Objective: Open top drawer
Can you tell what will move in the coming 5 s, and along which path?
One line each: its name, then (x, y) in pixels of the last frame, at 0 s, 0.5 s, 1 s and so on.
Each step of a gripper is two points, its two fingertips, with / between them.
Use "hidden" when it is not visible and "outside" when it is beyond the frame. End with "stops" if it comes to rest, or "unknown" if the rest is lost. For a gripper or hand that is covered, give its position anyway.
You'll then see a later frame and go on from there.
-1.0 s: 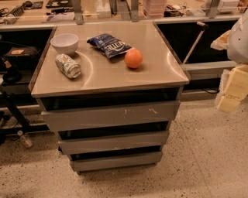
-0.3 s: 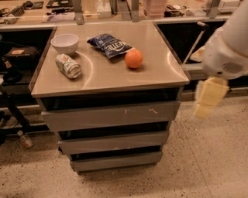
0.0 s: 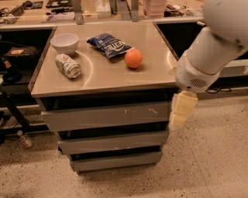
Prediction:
grey top drawer: (110, 97) (110, 97) (110, 97) (110, 97) (110, 97) (110, 97) (110, 97) (110, 97) (110, 99) (111, 105) (111, 112)
robot gripper: (169, 72)/(174, 129) (162, 77)/(166, 131) (157, 84)/(159, 135) (153, 92)/(152, 139) (148, 101)/(145, 143) (149, 101)/(145, 141) (148, 101)/(145, 138) (147, 103)/(144, 140) (146, 107)/(145, 144) (148, 113)/(147, 153) (150, 121)/(150, 162)

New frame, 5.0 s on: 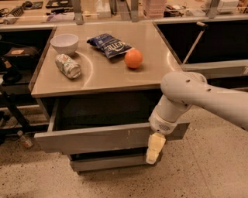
grey top drawer: (111, 112) (112, 116) (112, 120) (112, 123) (112, 123) (112, 123) (112, 125) (112, 126) (112, 130) (113, 135) (113, 140)
robot gripper: (150, 121)/(150, 162) (152, 125)/(153, 170) (156, 130)/(158, 178) (158, 131)/(162, 181) (155, 123)/(158, 171) (154, 120)/(156, 166) (155, 128)/(156, 172) (156, 135)/(156, 179) (161, 143)/(162, 190) (166, 148)/(169, 194) (171, 152)/(176, 196)

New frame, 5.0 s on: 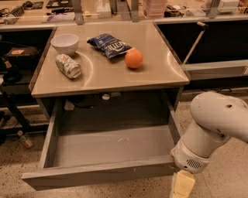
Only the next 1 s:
grey top drawer: (113, 140) (113, 142) (113, 145)
robot gripper: (171, 152)/(176, 196) (173, 155)/(179, 196) (177, 158)/(184, 196)

